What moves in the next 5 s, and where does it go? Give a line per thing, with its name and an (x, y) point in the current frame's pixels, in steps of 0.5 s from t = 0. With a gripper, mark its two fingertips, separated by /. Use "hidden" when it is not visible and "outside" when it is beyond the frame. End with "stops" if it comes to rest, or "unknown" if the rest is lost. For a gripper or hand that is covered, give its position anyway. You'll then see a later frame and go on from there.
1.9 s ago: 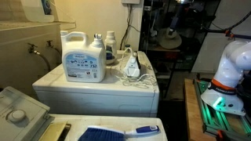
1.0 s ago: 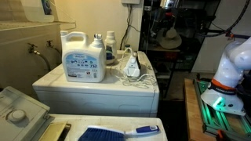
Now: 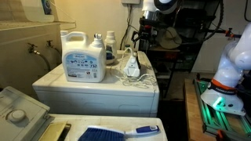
white and black clothes iron: (133, 65) (133, 65) (133, 65) (134, 64) (135, 64) (138, 60) (139, 58) (139, 57) (138, 57) (135, 55) (135, 54)
gripper: (147, 50)/(135, 48) (144, 54)/(132, 52) (143, 58)/(132, 56) (137, 58)/(132, 58) (137, 58)/(132, 57) (139, 55)/(134, 54) (140, 52)/(135, 52) (140, 51)/(135, 52) (138, 49)/(133, 50) (135, 47)/(131, 48) (134, 45)/(130, 45)

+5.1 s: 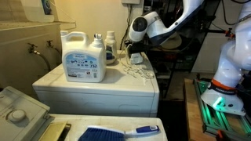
white and black clothes iron: (135, 54) (133, 54) (132, 52) (131, 50) (131, 49) (130, 47) stops
gripper: (134, 44)/(130, 45) (134, 45)/(130, 46) (129, 44)/(125, 45) (129, 42)/(124, 44) (128, 42)/(124, 44) (129, 42)/(125, 44) (133, 43)/(128, 44) (134, 43)/(129, 44) (133, 43)/(128, 44) (131, 43)/(126, 44) (134, 44)/(129, 45)

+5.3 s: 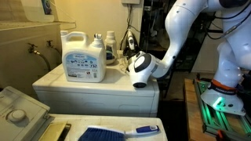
white and black clothes iron: (131, 45) (130, 46) (128, 46) (127, 47) (126, 47) (125, 47) (127, 47) (127, 47) (124, 48) (120, 49) (120, 49)
gripper: (133, 44)/(128, 45) (132, 44)/(127, 44) (131, 44)/(126, 45) (128, 44)/(123, 45) (125, 45)/(120, 45) (127, 45)/(122, 45) (129, 44)/(124, 45) (130, 44)/(125, 46) (125, 46)/(119, 48) (120, 48)/(114, 50) (120, 47)/(114, 49)

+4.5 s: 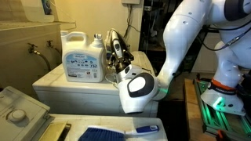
white and black clothes iron: (120, 49) (120, 48) (120, 48) (122, 48) (123, 49) (124, 51) (127, 52) (126, 52) (125, 51) (124, 50) (124, 49)
gripper: (120, 48)/(114, 50) (120, 47)/(114, 49) (122, 48)/(116, 49) (124, 49)/(118, 50) (123, 49)/(117, 50) (126, 50)/(119, 51) (127, 51)/(121, 52) (126, 51)/(119, 51) (123, 49)/(117, 50) stops

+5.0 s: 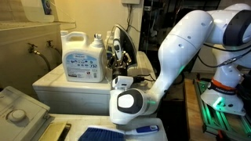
white and black clothes iron: (124, 49) (124, 47) (123, 49) (121, 51) (119, 57) (118, 57) (126, 59) (125, 59) stops
gripper: (122, 48)/(116, 50) (124, 47)/(117, 48) (122, 47)/(116, 48) (121, 51)/(114, 52) (119, 59)/(112, 61) (120, 59)/(111, 61) (124, 61)/(108, 64) (124, 62)/(108, 65) (123, 64)/(107, 67) (120, 63)/(103, 66) (118, 64)/(102, 67)

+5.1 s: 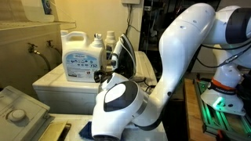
gripper: (118, 64)/(102, 66) (118, 63)/(102, 66) (118, 64)/(102, 66) (120, 68)/(103, 70) (118, 70)/(102, 71) (119, 73)/(102, 74) (124, 75)/(108, 78) (122, 74)/(106, 78) (121, 75)/(105, 79) (122, 75)/(105, 78) (124, 73)/(107, 76)

